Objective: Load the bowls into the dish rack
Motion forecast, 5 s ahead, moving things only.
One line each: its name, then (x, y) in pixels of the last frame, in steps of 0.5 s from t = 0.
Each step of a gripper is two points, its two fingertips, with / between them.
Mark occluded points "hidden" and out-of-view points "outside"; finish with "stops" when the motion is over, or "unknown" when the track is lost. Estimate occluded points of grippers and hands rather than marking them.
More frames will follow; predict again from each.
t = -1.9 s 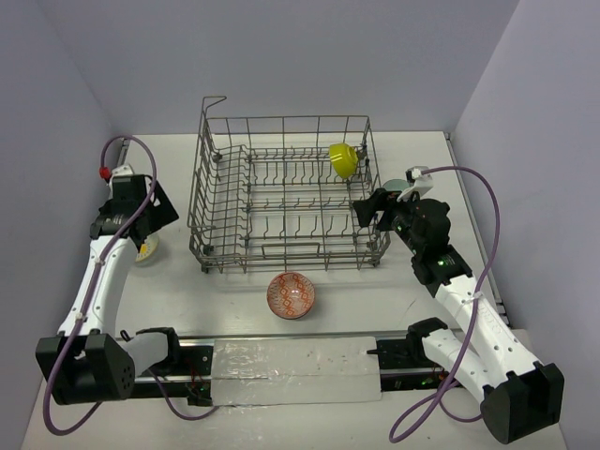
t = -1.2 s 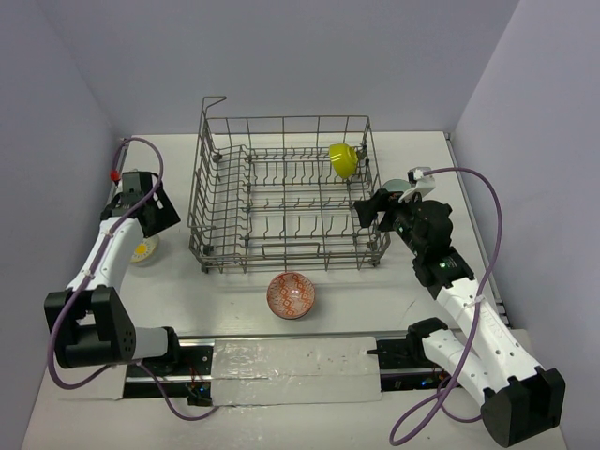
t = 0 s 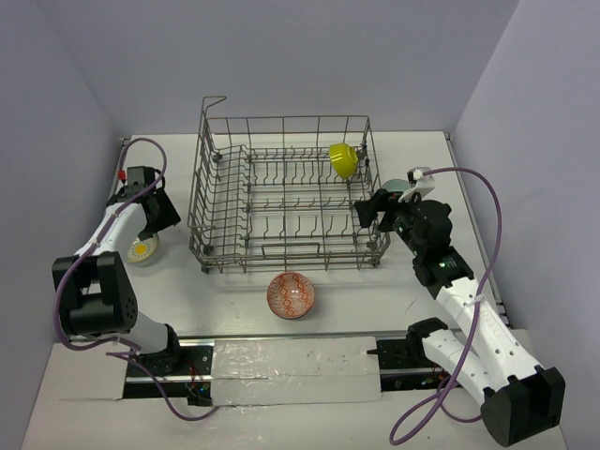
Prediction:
yellow patterned bowl: (140, 246) (142, 244) (148, 242) (152, 236) (156, 230) (155, 226) (147, 214) (149, 170) (216, 127) (281, 111) (323, 119)
plain white bowl: (141, 248) (143, 247) (149, 245) (153, 240) (157, 235) (158, 233) (158, 232) (157, 232) (157, 232) hidden hidden
robot's left gripper: (152, 235)/(173, 224) (156, 235)/(170, 228) (164, 231)/(168, 229) (169, 225)/(172, 224) (171, 215)/(173, 214) (169, 208)/(169, 208) (162, 201)/(162, 201) (153, 159)/(153, 159) (217, 116)/(217, 116) (299, 107)/(299, 107) (325, 109)/(325, 109)

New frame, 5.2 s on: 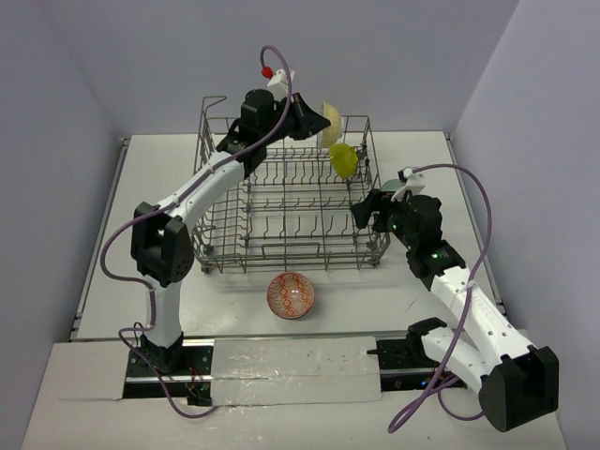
yellow patterned bowl: (330, 126) (327, 140) (322, 146) (321, 148) (322, 148) (322, 149) (322, 149) (319, 148) (316, 147) (313, 148) (309, 156)
robot's left gripper: (328, 120)/(328, 120) (325, 131)/(325, 131) (320, 140)/(320, 140) (318, 142)/(318, 142) (320, 137)/(320, 137) (319, 142)/(319, 142) (318, 141)/(318, 141) (316, 140)/(316, 140) (314, 140)/(314, 140) (308, 144)/(309, 144) (301, 160)/(305, 157)

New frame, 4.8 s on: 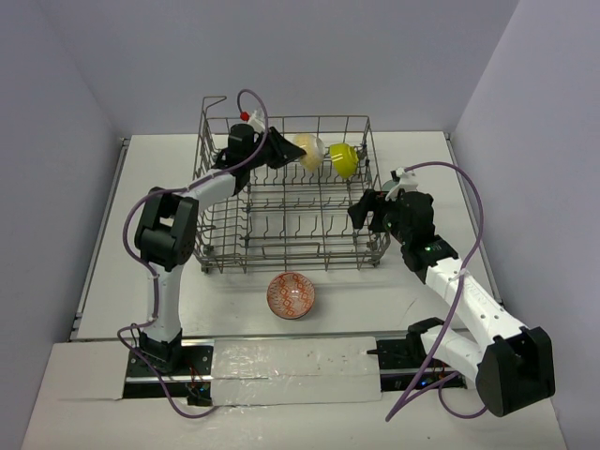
robot's left gripper: (302, 153)/(305, 151) (302, 163)/(309, 158) (301, 162)/(310, 157) (286, 131)/(298, 128) (207, 136)/(230, 134) (149, 196)/(177, 183) (144, 223)/(165, 208) (154, 212)/(173, 208) (207, 219)/(221, 224) (297, 237)/(311, 251) (306, 281)/(320, 300)

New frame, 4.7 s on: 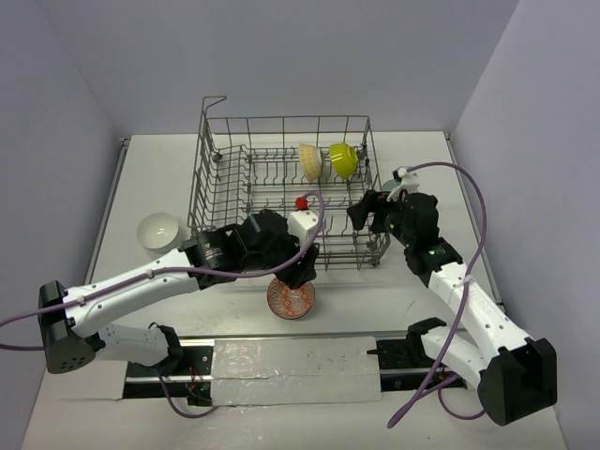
blue zigzag bowl with orange interior: (291, 295) (291, 295) (291, 295) (291, 295) (290, 295) (287, 293) (284, 292) (288, 286) (296, 272) (290, 228) (283, 172)
robot's left gripper: (302, 259)/(316, 275) (301, 293)/(315, 313) (293, 294)/(308, 313) (299, 303)/(310, 317) (300, 304)/(308, 315) (302, 305)/(304, 309) (299, 305)/(299, 305) (304, 301)/(304, 301) (319, 295)/(319, 295) (302, 254)/(302, 254) (293, 184)/(293, 184)

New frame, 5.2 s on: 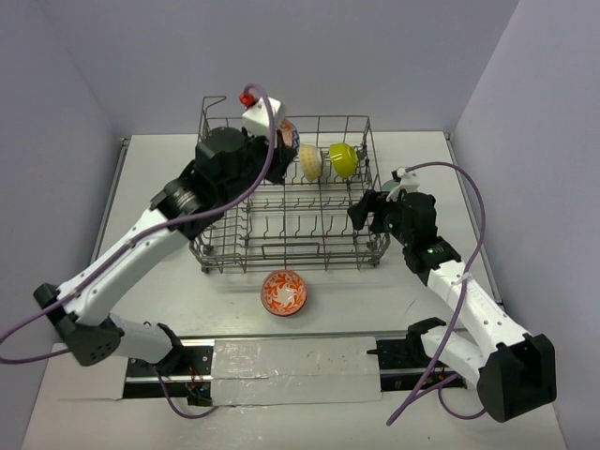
blue zigzag bowl with orange interior: (280, 141) (267, 142) (282, 144) (288, 146) (282, 150) stops
robot's left gripper: (295, 150)/(295, 150) (277, 139)/(277, 139) (292, 135)/(292, 135) (288, 138)/(288, 138) (286, 140)/(286, 140) (284, 138)/(284, 138) (281, 137)/(281, 137) (277, 137)/(277, 137) stops

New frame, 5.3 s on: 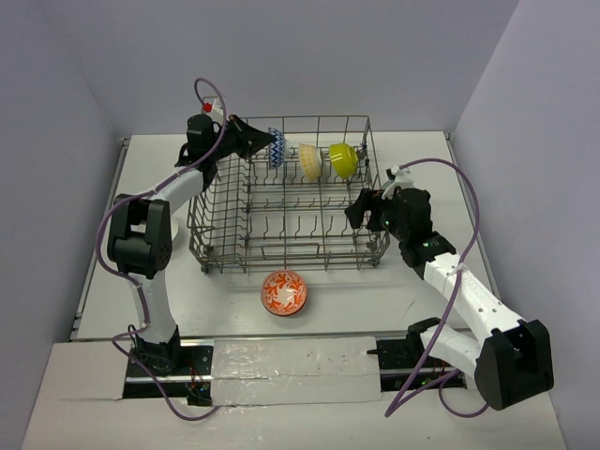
robot's left gripper: (274, 138)/(274, 138) (273, 138)/(274, 137) (272, 137)/(272, 137) (271, 137)/(271, 136) (269, 136)/(269, 136) (269, 135)/(269, 135) (270, 133)/(270, 133) (284, 136)/(284, 136) (287, 138)/(287, 138) (282, 137)/(282, 136) (279, 140)/(280, 139)

